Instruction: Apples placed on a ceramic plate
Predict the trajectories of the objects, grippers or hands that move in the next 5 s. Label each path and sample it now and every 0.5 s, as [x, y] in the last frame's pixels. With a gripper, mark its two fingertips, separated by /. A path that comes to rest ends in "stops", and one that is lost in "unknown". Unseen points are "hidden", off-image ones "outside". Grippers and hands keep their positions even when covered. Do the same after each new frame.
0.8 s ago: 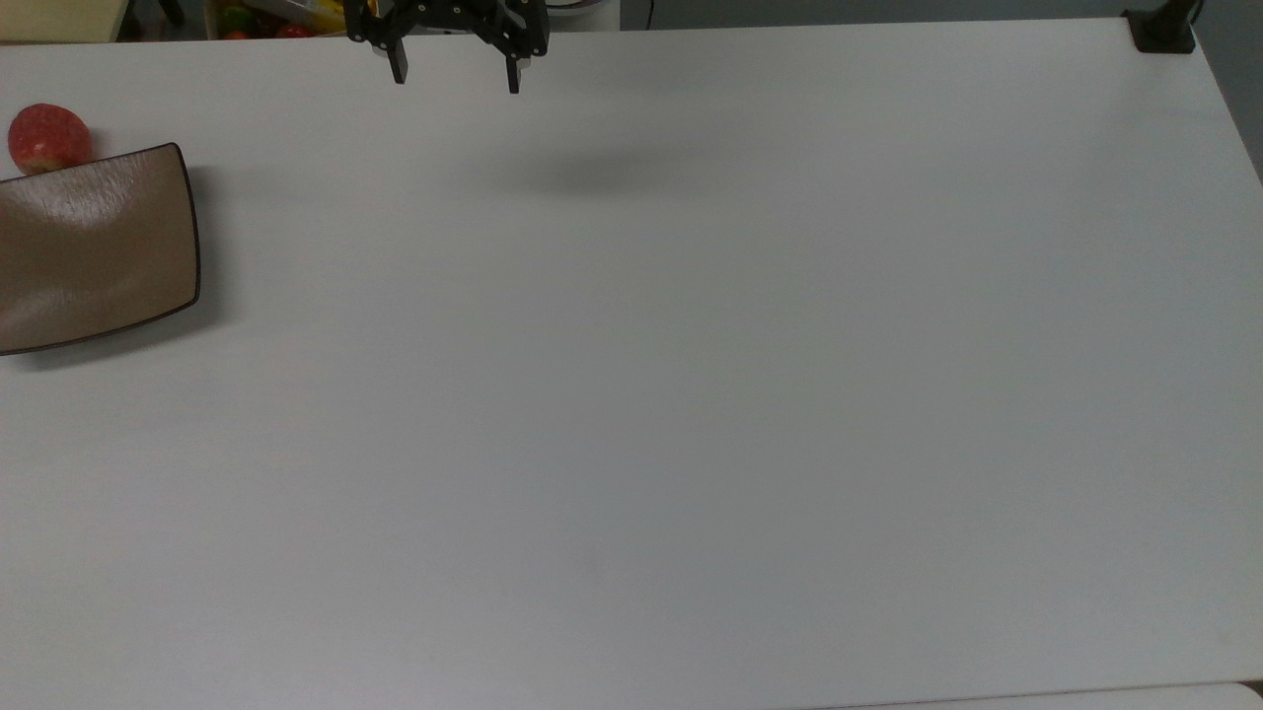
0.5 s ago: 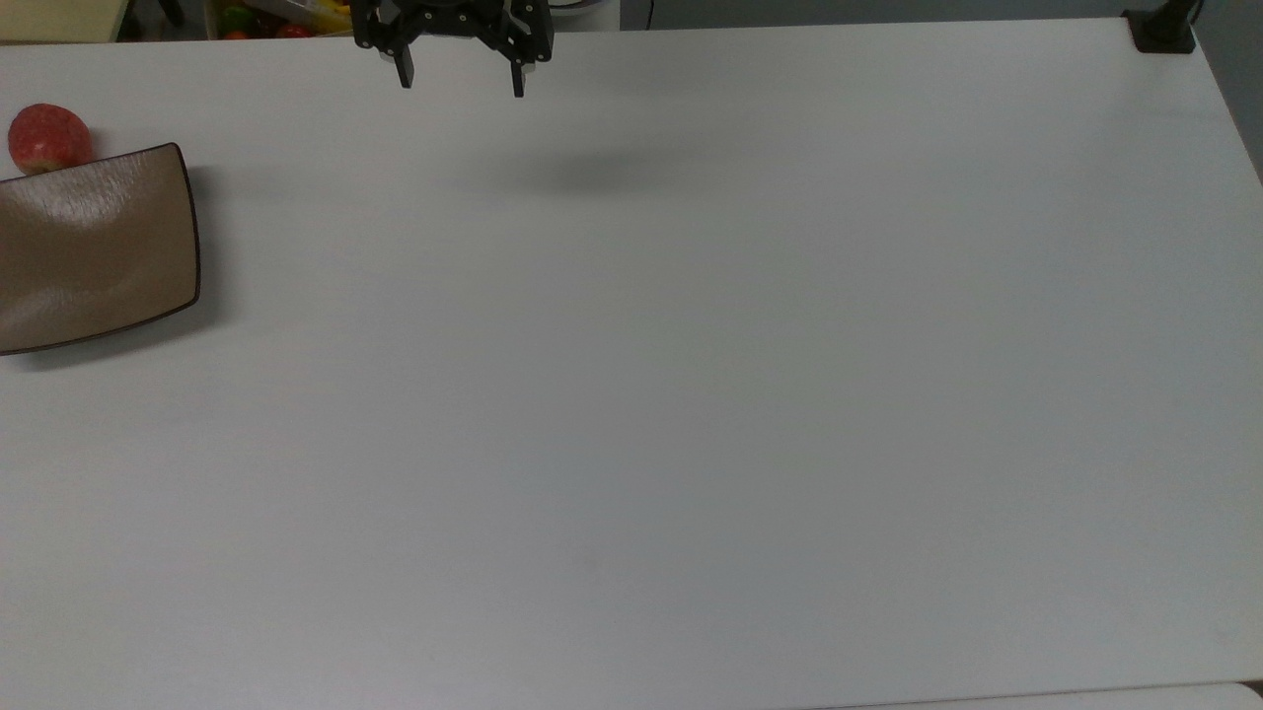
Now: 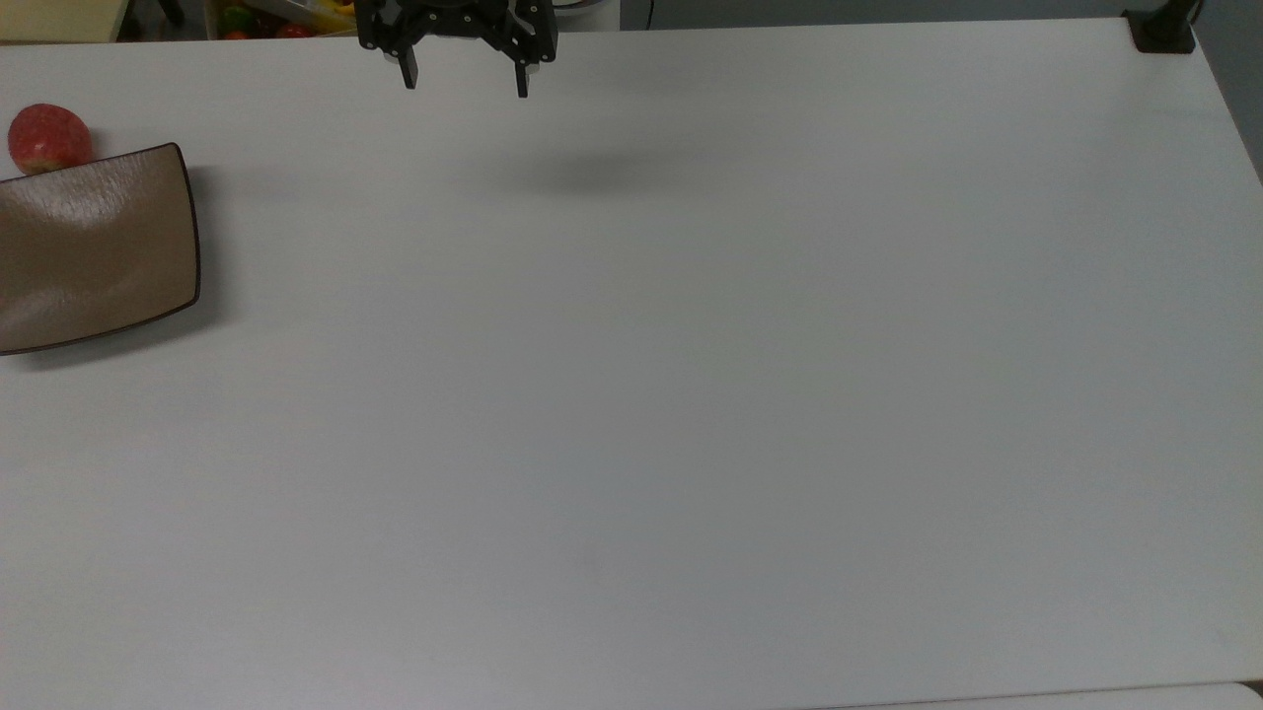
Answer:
red apple: [49, 140] [49, 140] [49, 140] [49, 140] [49, 140] [49, 140] [49, 141] [32, 133] [2, 131] [43, 187] [110, 243]
black two-finger gripper: [410, 89]/[523, 97] [272, 67]/[381, 75] [112, 38]/[222, 44] [40, 54]/[147, 64] [3, 82]/[98, 96] [0, 113]/[75, 125] [3, 144]/[88, 155] [5, 141]/[70, 151] [0, 137]/[39, 148] [0, 170]/[50, 185] [17, 180]/[104, 196]

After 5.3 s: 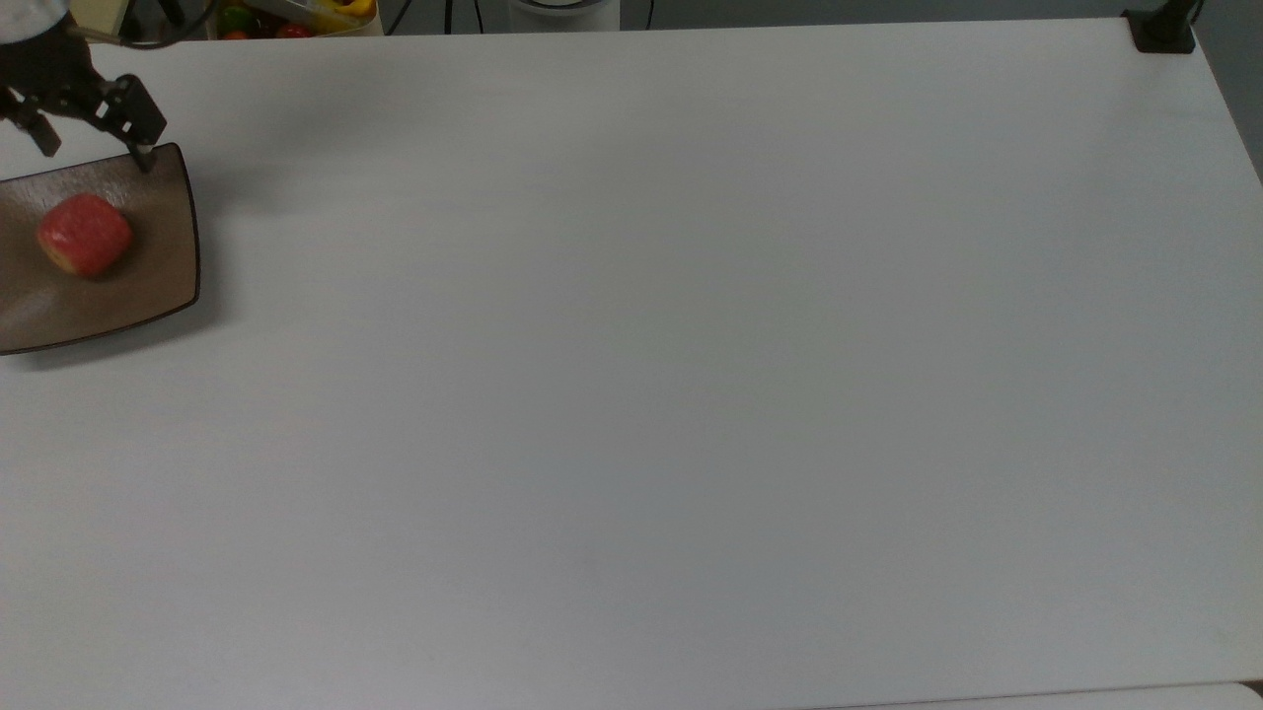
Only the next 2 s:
black two-finger gripper: [49, 154]/[146, 172] [158, 138]/[253, 158] [299, 65]/[411, 68] [424, 58]/[538, 59] [438, 72]/[550, 74]

